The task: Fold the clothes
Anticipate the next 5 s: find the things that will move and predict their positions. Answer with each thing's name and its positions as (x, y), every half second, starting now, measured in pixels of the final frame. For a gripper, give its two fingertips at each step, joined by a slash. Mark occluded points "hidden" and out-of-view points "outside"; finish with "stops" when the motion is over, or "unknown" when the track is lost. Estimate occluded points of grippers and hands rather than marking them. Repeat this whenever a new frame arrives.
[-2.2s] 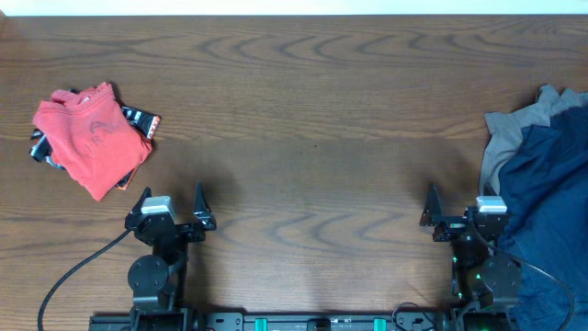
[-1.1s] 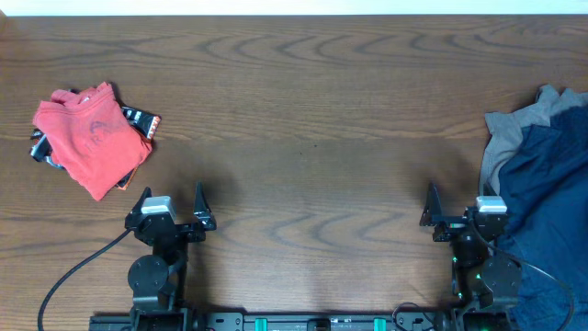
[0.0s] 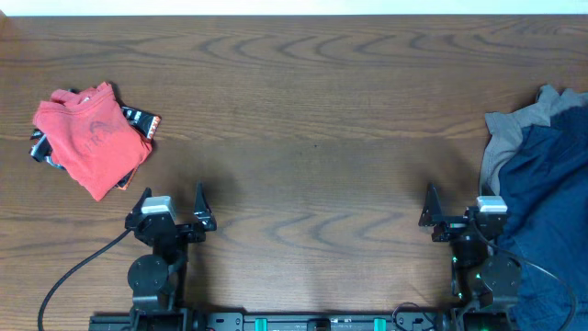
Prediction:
dark navy shorts: (562, 219) (562, 219) (562, 219) (562, 219) (562, 219) (562, 219) (560, 212) (521, 189) (467, 171) (444, 171) (441, 173)
grey shorts: (544, 175) (544, 175) (544, 175) (544, 175) (544, 175) (544, 175) (543, 172) (523, 154) (474, 137) (440, 133) (434, 133)
robot's left gripper: (151, 191)/(198, 185) (153, 197)/(200, 189) (152, 194)/(200, 184) (154, 196)/(202, 186) (154, 195)/(202, 185) (154, 195)/(202, 185) (154, 195)/(202, 185) (154, 194)/(202, 184) (154, 192)/(202, 181) (167, 186)/(211, 172) (237, 204)/(273, 190)
robot's right gripper: (431, 184)/(481, 184) (437, 185)/(488, 189) (461, 151)/(511, 162) (505, 160)/(535, 174) (510, 160)/(523, 167) (519, 159)/(519, 159) (530, 162)/(530, 162) (498, 99)/(498, 99) (356, 96)/(356, 96) (346, 112)/(388, 105) (481, 131)/(531, 151)

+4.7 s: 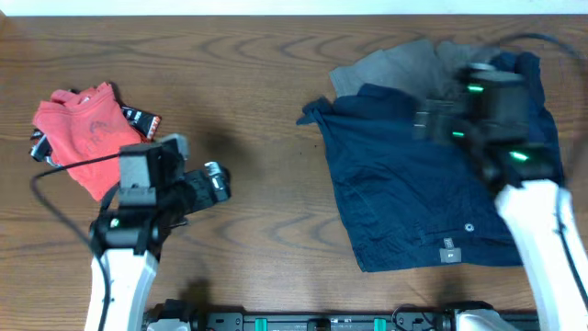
dark navy shorts: (441, 173) (441, 173) (442, 173) (425, 169) (381, 160) (338, 151) (329, 149) (328, 157) (324, 175) (320, 179) (320, 180)
grey shorts: (434, 133) (434, 133) (434, 133) (422, 135) (393, 141) (364, 146) (358, 147) (392, 159) (448, 189) (454, 194) (455, 195)
robot's left gripper: (189, 188)/(229, 174) (273, 208)/(309, 199) (340, 230)/(375, 224) (394, 192)/(394, 192) (266, 162)/(266, 162) (211, 155)/(212, 155) (209, 156)/(210, 155) (206, 161)/(208, 160) (194, 165)/(197, 164) (185, 165)/(194, 161) (185, 165)/(195, 161)
robot's right gripper: (419, 109)/(468, 115) (494, 136)/(543, 159) (493, 139)/(543, 163) (494, 140)/(543, 163) (490, 148)/(539, 171) (450, 193)/(484, 210) (400, 210)/(428, 220) (463, 200)/(463, 200) outside (501, 183)/(515, 196) (448, 205)/(468, 218)

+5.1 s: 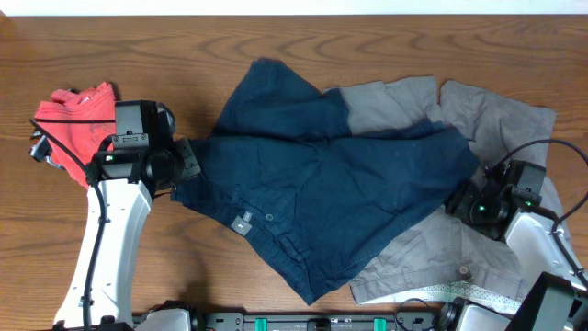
dark navy shorts: (320, 180) (320, 180) (318, 179) (318, 179) (318, 179) (320, 178) (331, 169) (331, 169) (331, 169) (336, 158) (310, 133)
grey shorts: (455, 195) (455, 194) (453, 192) (453, 192) (453, 192) (467, 189) (535, 173) stops
robot's left gripper: (185, 165)/(195, 161) (185, 165)/(195, 161) (185, 166)/(195, 162) (185, 167)/(195, 163) (185, 169)/(195, 165) (185, 169)/(195, 165) (186, 172)/(196, 168) (182, 179)/(201, 170) (204, 214)/(231, 198) (222, 181)/(223, 181) (163, 92)/(193, 76)
robot's right gripper: (448, 201)/(470, 214) (459, 194)/(459, 194) (539, 170)/(539, 170) (578, 130)/outside (467, 134)/(483, 141) (541, 119)/(541, 119) outside outside (498, 112)/(516, 119) (492, 118)/(509, 124) (487, 120)/(508, 128)

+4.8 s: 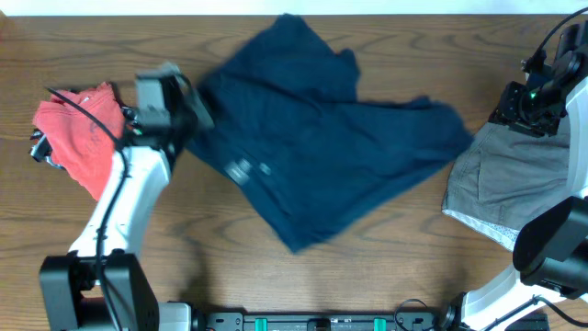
dark navy shorts: (318, 134) (298, 131) (285, 129) (289, 131) (294, 137) (302, 153) stops
robot's left gripper: (196, 105)/(197, 104) (178, 176)/(217, 154) (235, 223)/(272, 206) (260, 230)/(282, 222) (253, 238)/(254, 238) (206, 224)/(208, 223) (193, 197)/(218, 179) (224, 177)/(252, 166) (227, 183)/(253, 173) stops
robot's right gripper: (492, 118)/(509, 125) (459, 141)/(478, 148) (407, 161)/(423, 166) (412, 153)/(412, 153) (429, 205)/(429, 205) (425, 181)/(452, 190) (400, 110)/(421, 114) (366, 92)/(378, 96) (363, 79)/(363, 79) (317, 92)/(328, 88) (380, 76)/(394, 76)

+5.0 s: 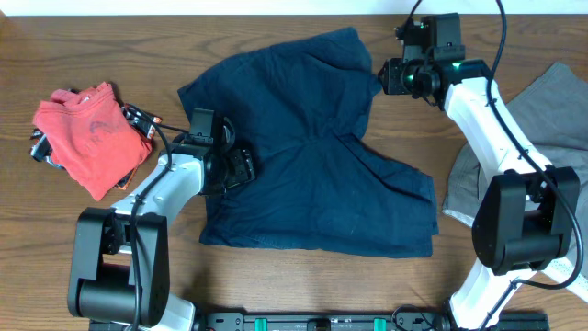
dark navy shorts: (304, 156) (304, 156) (304, 156) (302, 158) (298, 164) (343, 145) (446, 164) (515, 186) (516, 189) stops
robot's left gripper: (227, 183)/(254, 173) (227, 183)/(254, 173) (227, 183)/(254, 173) (217, 184)/(245, 172) (201, 166)/(230, 154) (201, 169)/(230, 156) (200, 171)/(230, 159) (200, 177)/(230, 164) (200, 182)/(230, 170) stops
robot's right gripper: (380, 76)/(394, 76) (368, 83)/(391, 83) (338, 91)/(355, 90) (289, 92)/(289, 92) (241, 148)/(241, 148) (416, 62)/(416, 62) outside outside (570, 96)/(586, 110) (559, 80)/outside (454, 167)/(479, 177)

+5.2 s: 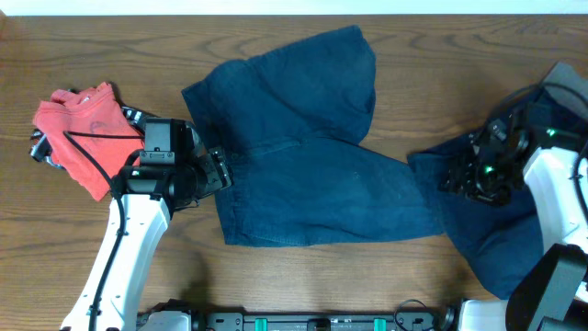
dark navy shorts: (516, 193) (520, 191) (544, 191) stops
grey shorts: (535, 173) (538, 173) (568, 165) stops
robot's left gripper: (200, 184)/(230, 172) (200, 193)/(230, 180) (198, 208)/(230, 194) (209, 224)/(239, 207) (227, 171)/(250, 160) (231, 153)/(254, 143) (231, 153)/(247, 146) (235, 158)/(236, 158) (235, 160)/(236, 160) (220, 163)/(228, 158) (221, 160)/(239, 150)
robot's right gripper: (440, 187)/(465, 195) (447, 193)/(482, 205) (546, 178)/(580, 206) (455, 137)/(486, 151) (378, 119)/(404, 123) (371, 105)/(387, 111) (373, 105)/(384, 110) (373, 102)/(373, 102) (412, 71)/(418, 73) (412, 119)/(432, 124) (415, 157)/(435, 162)

